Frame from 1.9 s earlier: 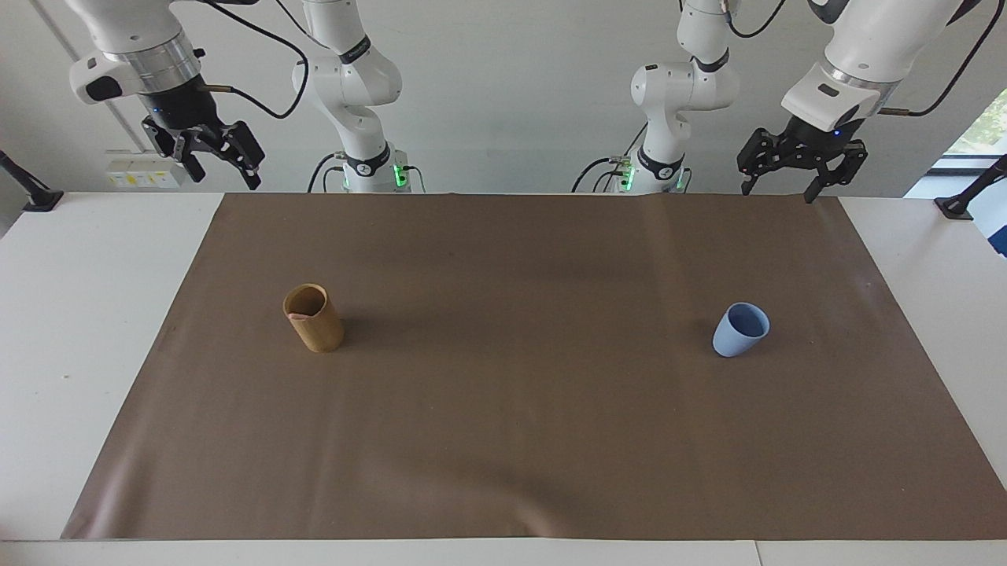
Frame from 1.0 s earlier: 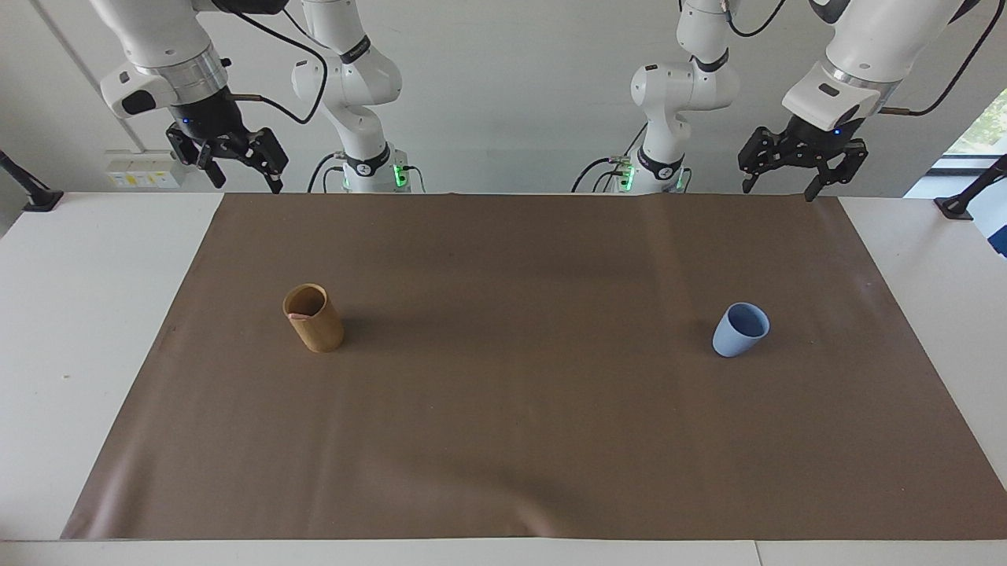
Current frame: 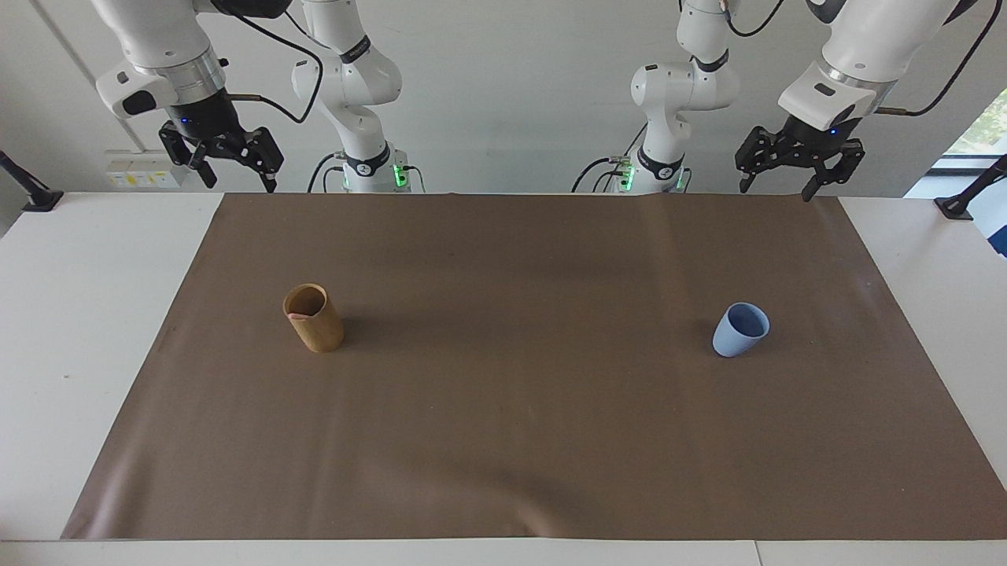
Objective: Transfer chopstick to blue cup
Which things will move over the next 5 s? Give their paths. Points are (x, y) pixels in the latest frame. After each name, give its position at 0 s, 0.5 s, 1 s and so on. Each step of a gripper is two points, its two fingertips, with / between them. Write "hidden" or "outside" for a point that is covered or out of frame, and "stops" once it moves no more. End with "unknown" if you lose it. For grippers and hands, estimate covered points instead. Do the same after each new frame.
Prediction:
blue cup: (740, 330) (740, 330) (740, 330) (740, 330) (740, 330) (740, 330) (740, 330) (740, 330) (738, 330) (676, 326) (582, 299)
robot's left gripper: (747, 188)/(805, 196) (744, 189)/(802, 197) (744, 189)/(802, 196) (744, 189)/(802, 196) (752, 206)/(809, 212) (760, 264)/(813, 270) (766, 317)/(815, 323) (742, 335)/(781, 340) (754, 338)/(756, 338) (674, 332)/(676, 332) (575, 301)/(578, 302)
robot's right gripper: (214, 184)/(270, 189) (214, 184)/(270, 189) (214, 184)/(270, 188) (214, 184)/(271, 189) (215, 184)/(271, 189) (215, 184)/(271, 189) (215, 184)/(271, 189) (215, 185)/(271, 189) (221, 202)/(276, 206) (243, 248)/(298, 239) (261, 290)/(311, 270)

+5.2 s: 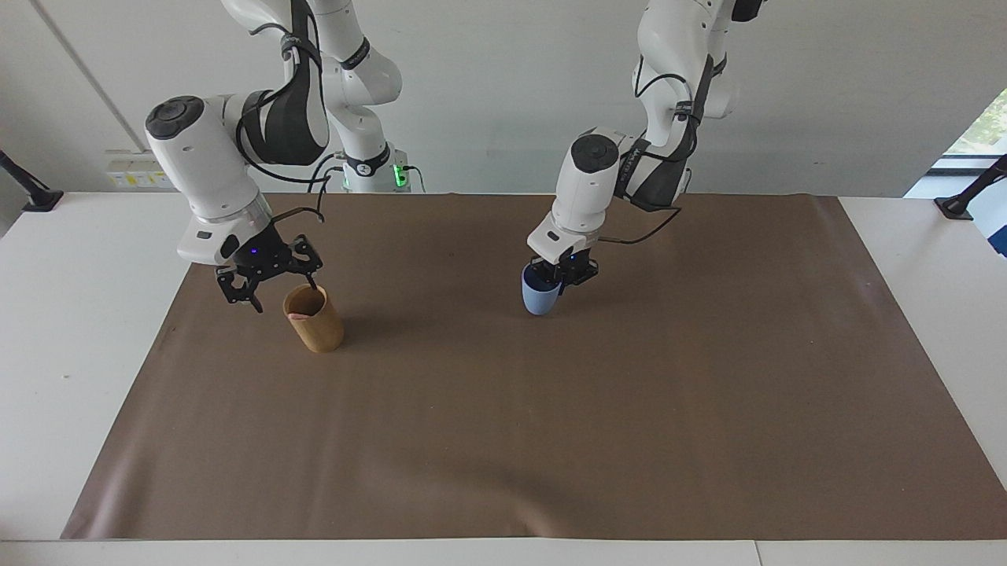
pink chopstick: (308, 324) (308, 324) (308, 324) (308, 324) (308, 323) (302, 309) (289, 277) (301, 261) (364, 251) (463, 237) (528, 246)
robot's left gripper: (557, 294)/(559, 294) (538, 290)/(562, 292) (561, 275)/(606, 277) (651, 253)/(701, 258) (741, 201)/(800, 206) (746, 174)/(804, 180) stops
robot's right gripper: (262, 308)/(312, 287) (274, 324)/(323, 303) (293, 323)/(317, 312) (301, 319)/(306, 317) (295, 319)/(300, 317) (286, 299)/(291, 297) (268, 272)/(273, 270) (309, 257)/(314, 255) (428, 234)/(433, 232) (490, 221)/(495, 220) (529, 241)/(534, 240)

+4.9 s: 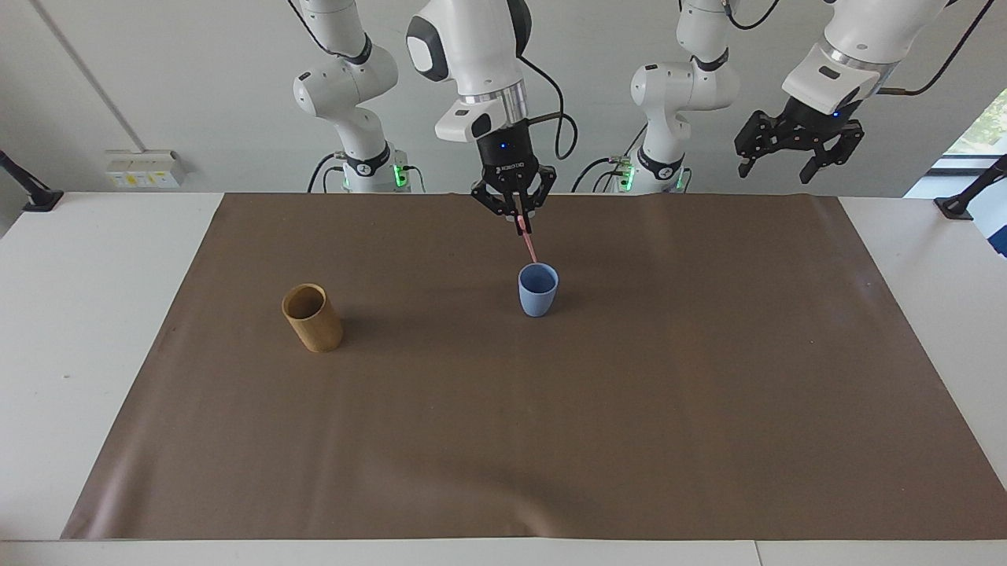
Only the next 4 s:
pink chopstick: (527, 241) (532, 260) (535, 271) (539, 292) stops
robot's right gripper: (523, 234)/(528, 233) (529, 255)/(534, 254) (531, 265)/(536, 264) (531, 273)/(546, 270) (487, 274)/(538, 269) (392, 248)/(448, 250) (311, 221)/(370, 225) (233, 185)/(290, 194) (209, 169)/(267, 175)

